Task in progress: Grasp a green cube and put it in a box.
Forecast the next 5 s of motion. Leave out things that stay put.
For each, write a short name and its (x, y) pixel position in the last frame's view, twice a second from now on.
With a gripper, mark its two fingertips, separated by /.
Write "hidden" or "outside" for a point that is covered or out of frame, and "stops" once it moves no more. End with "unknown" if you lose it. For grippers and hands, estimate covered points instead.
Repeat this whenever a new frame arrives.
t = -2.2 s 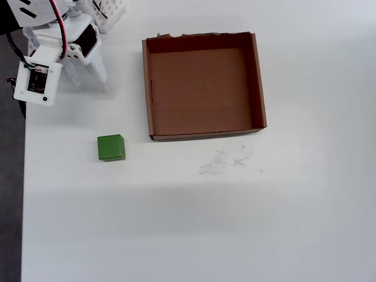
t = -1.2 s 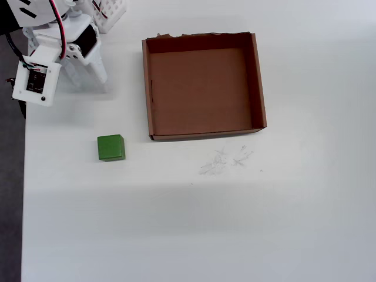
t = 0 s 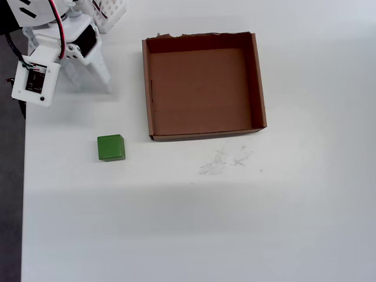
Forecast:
green cube: (111, 147) (111, 147) (111, 147) (111, 147) (111, 147) (111, 147) (111, 147) (111, 147) (111, 146) (110, 142) (141, 125)
gripper: (76, 84)/(89, 88) (73, 89)/(94, 95) (75, 118)/(103, 125) (82, 156)/(112, 159) (97, 165)/(125, 164) (100, 174)/(123, 172) (102, 166)/(120, 164) (105, 162)/(115, 161) (106, 162)/(112, 161) (99, 153)/(106, 152) (120, 134)/(128, 133)

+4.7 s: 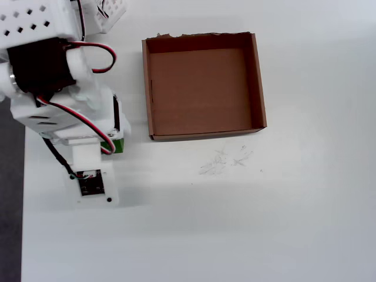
green cube: (110, 141) (161, 115) (177, 78) (177, 84) stops
gripper: (101, 148)/(109, 148) (145, 120)/(152, 120) (162, 79)/(169, 78) (163, 82)/(172, 80) (147, 99)/(163, 98) (83, 107)/(99, 107) (65, 92)/(79, 92) (67, 90)/(80, 90) (71, 88)/(81, 88) (71, 86)/(80, 87) (72, 84)/(82, 87)

